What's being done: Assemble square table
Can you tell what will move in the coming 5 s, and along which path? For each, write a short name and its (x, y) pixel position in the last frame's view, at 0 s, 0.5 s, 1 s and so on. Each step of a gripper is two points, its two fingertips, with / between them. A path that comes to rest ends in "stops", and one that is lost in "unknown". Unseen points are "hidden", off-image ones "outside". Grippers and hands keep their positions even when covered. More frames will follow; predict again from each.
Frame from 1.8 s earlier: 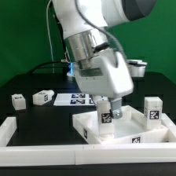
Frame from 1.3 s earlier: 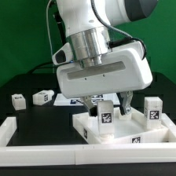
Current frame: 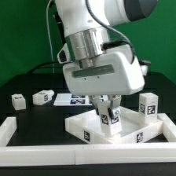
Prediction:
white square tabletop: (114, 126) (114, 126) (110, 126) (110, 126) (110, 126) (110, 126) (111, 126) (114, 126) (116, 127) (118, 127) (118, 127)
white tagged table leg: (110, 120) (108, 119) (103, 119) (105, 120) (105, 120) (105, 120) (104, 120) (103, 120) (104, 120) (106, 120) (107, 120)
white tagged table leg: (148, 109) (148, 109) (144, 110) (144, 110) (144, 110) (144, 110) (145, 110) (148, 111) (150, 112) (152, 112) (152, 112)
gripper: (104, 115)/(113, 116) (107, 114)/(110, 117) (100, 115)/(103, 117) (99, 114)/(106, 118) (100, 112)/(128, 112) (91, 121)/(122, 115) (97, 125)/(114, 122) (98, 124)/(111, 123) (100, 122)/(108, 124) (104, 121)/(109, 125) (96, 118)/(118, 121)

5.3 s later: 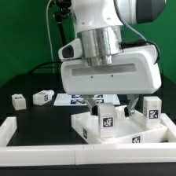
white square tabletop: (118, 127) (118, 127) (117, 127) (114, 126) (115, 126) (116, 127) (116, 127) (116, 127) (110, 126) (106, 126) (107, 126)
white tagged table leg: (107, 120) (107, 120) (107, 120) (110, 120) (108, 121) (109, 121) (109, 121) (109, 121) (111, 121) (111, 121) (110, 120)
white tagged table leg: (152, 112) (152, 112) (151, 111) (148, 108) (150, 110) (150, 111) (150, 111) (150, 111) (143, 106) (139, 104) (141, 106)
gripper: (97, 116)/(126, 116) (90, 122)/(121, 117) (97, 122)/(116, 120) (104, 120)/(116, 121) (102, 120)/(109, 122) (103, 119)/(109, 123) (101, 116)/(128, 117) (96, 119)/(129, 116) (105, 119)/(120, 118) (100, 118)/(112, 119) (103, 116)/(109, 118)

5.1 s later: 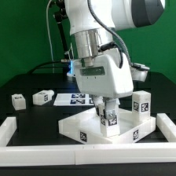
white square tabletop: (107, 126) (106, 126) (106, 126) (106, 126) (106, 126) (106, 126) (108, 126) (113, 128) (121, 129) (128, 130) (128, 130)
white tagged table leg: (109, 120) (103, 120) (102, 121) (102, 121) (102, 121) (102, 121) (97, 121) (91, 120) (95, 121) (98, 121) (98, 121)
white tagged table leg: (141, 106) (140, 108) (140, 108) (140, 108) (140, 108) (140, 108) (141, 111) (143, 116) (150, 119) (155, 122) (155, 122)
gripper: (103, 116)/(109, 118) (101, 114)/(98, 118) (103, 115)/(95, 119) (109, 112)/(110, 119) (97, 114)/(112, 119) (92, 116)/(117, 119) (94, 116)/(101, 119) (92, 117)/(90, 121) (105, 116)/(99, 121) (105, 116)/(96, 122) (116, 103)/(104, 112)

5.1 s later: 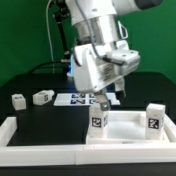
white square tabletop: (128, 130) (128, 130) (128, 130) (128, 130) (128, 130) (128, 130) (128, 130) (129, 130) (129, 131) (116, 128) (104, 127)
white tagged table leg: (98, 121) (98, 121) (98, 121) (98, 121) (98, 121) (98, 121) (98, 121) (100, 122) (101, 123) (94, 121) (88, 120)
white tagged table leg: (155, 122) (155, 122) (155, 122) (155, 122) (155, 122) (155, 122) (155, 122) (157, 122) (157, 121) (147, 118) (137, 114)
gripper: (121, 99)/(109, 108) (121, 99)/(111, 109) (118, 97)/(114, 106) (127, 95)/(130, 105) (127, 97)/(129, 106) (115, 109)/(116, 116) (121, 115)/(122, 123) (121, 118)/(121, 120) (122, 118)/(122, 119) (118, 117)/(118, 118) (82, 116)/(83, 116)

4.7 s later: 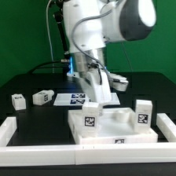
white square tabletop: (111, 127) (100, 127) (96, 124) (100, 123) (101, 122) (88, 120) (90, 123) (101, 128) (106, 128) (127, 129) (133, 129)
white tagged table leg: (90, 120) (87, 121) (112, 117) (125, 111) (134, 106) (121, 101) (117, 99) (122, 100) (123, 100) (142, 101) (147, 101)
white tagged table leg: (143, 117) (133, 112) (127, 101) (120, 97) (110, 94) (92, 92) hidden (76, 101) (78, 101) (97, 102) (102, 102)
gripper: (102, 114)/(103, 115) (82, 116)/(83, 117) (67, 119)/(70, 119) (67, 120)/(69, 120) (72, 125)/(74, 124) (65, 127)/(67, 126) (70, 128)/(71, 128) (106, 141)/(105, 140) (108, 141)/(107, 140) (139, 143)/(138, 142) (139, 143)/(138, 141)

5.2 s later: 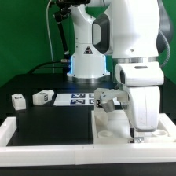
gripper: (138, 141)/(136, 138) (139, 142)/(133, 131) (138, 141)/(132, 130) (108, 100)/(109, 93) (102, 99)/(113, 93) (70, 83)/(91, 79) (48, 83)/(74, 80) (38, 83)/(63, 81) (32, 85)/(53, 85) (30, 85)/(47, 86) (32, 86)/(48, 86)

